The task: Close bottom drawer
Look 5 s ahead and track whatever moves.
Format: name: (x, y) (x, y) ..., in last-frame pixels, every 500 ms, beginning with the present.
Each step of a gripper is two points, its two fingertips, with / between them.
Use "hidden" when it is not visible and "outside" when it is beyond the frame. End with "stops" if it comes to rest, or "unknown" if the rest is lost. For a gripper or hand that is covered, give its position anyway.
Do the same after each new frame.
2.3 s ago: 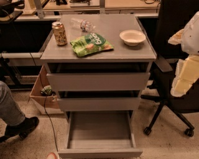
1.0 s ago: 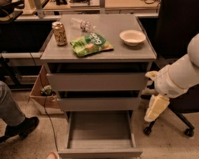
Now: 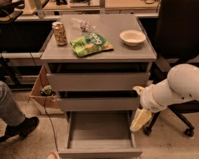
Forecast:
robot gripper: (134, 88)/(132, 129) (130, 96)/(128, 136) (125, 103)/(123, 142) (121, 109)/(121, 146) (117, 116)/(116, 153) (115, 118)/(114, 154) (113, 120)/(112, 155) (111, 127)/(111, 153) (111, 136)/(111, 150) (111, 146)/(111, 149) (111, 149)/(111, 152)

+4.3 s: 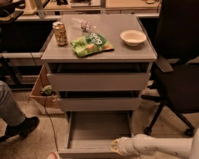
gray drawer: (100, 134) (100, 134) (100, 134) (100, 134) (100, 134) (100, 132) (100, 129) (100, 123) (100, 120) (99, 117) (99, 114)
robot gripper: (111, 145)/(111, 148) (111, 148)/(111, 151) (112, 151)/(112, 154) (113, 155)/(113, 158) (114, 156)/(114, 158) (113, 154)/(113, 157) (112, 149)/(112, 152) (108, 142)/(108, 144) (104, 137)/(104, 139) (100, 133)/(100, 135) (95, 130)/(95, 132)

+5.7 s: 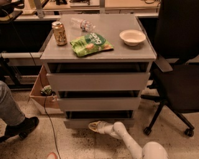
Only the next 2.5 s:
robot gripper: (89, 125)/(89, 127) (89, 124)/(89, 126) (89, 123)/(89, 125) (95, 123)/(95, 125) (111, 124)/(111, 126) (122, 124)/(121, 126)

